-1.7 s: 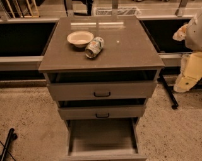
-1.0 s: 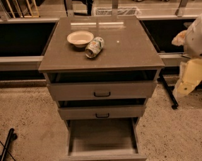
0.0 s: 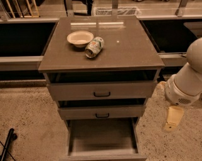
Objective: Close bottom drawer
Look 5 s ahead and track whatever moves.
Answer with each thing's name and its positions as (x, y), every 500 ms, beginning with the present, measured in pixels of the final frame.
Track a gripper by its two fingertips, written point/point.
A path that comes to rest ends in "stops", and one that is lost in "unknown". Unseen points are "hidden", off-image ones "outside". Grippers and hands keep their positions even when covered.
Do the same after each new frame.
robot gripper with yellow fingers: (159, 84)/(168, 130) (149, 100)/(156, 138) (138, 119)/(143, 151) (134, 120)/(139, 150) (129, 124)/(134, 154) (126, 128)/(131, 158) (123, 130)/(128, 160) (118, 132)/(124, 160) (115, 134)/(124, 160) (115, 140)/(124, 160) (116, 145)/(123, 160)

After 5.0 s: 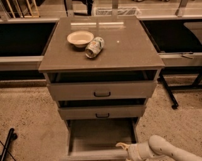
grey drawer with black handle: (103, 141) (103, 141) (103, 141) (103, 141) (103, 141) (103, 141) (103, 141) (103, 138) (103, 135) stops
robot gripper with yellow fingers: (116, 145)/(123, 160) (117, 152)/(119, 158) (115, 155)/(115, 158) (113, 160)/(114, 160) (113, 160)/(113, 160) (113, 160)/(113, 160) (112, 160)/(113, 160) (111, 157)/(116, 160) (110, 153)/(116, 160) (109, 154)/(113, 160) (107, 156)/(110, 160)

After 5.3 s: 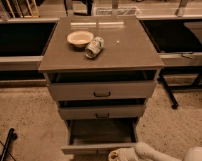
grey drawer with black handle: (103, 135) (103, 134) (103, 134) (103, 134) (103, 133) (102, 129) (102, 128) stops
robot gripper with yellow fingers: (109, 156)/(109, 159) (110, 154)/(110, 156) (111, 152)/(111, 154) (111, 151)/(112, 156) (110, 148)/(113, 160) (113, 141)/(117, 160) (112, 139)/(116, 160) (110, 141)/(112, 156) (111, 144)/(111, 146) (111, 143)/(112, 148) (111, 139)/(114, 154)

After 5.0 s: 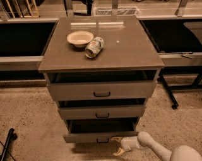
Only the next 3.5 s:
grey drawer with black handle: (102, 127) (102, 125) (102, 123) (102, 123) (102, 123) (102, 122) (102, 120) (102, 120)
robot gripper with yellow fingers: (111, 139)/(114, 154) (112, 135)/(116, 156) (113, 132)/(117, 158) (111, 131)/(115, 154) (111, 132)/(113, 147) (112, 132)/(114, 145) (113, 127)/(116, 150) (116, 128)/(118, 153)

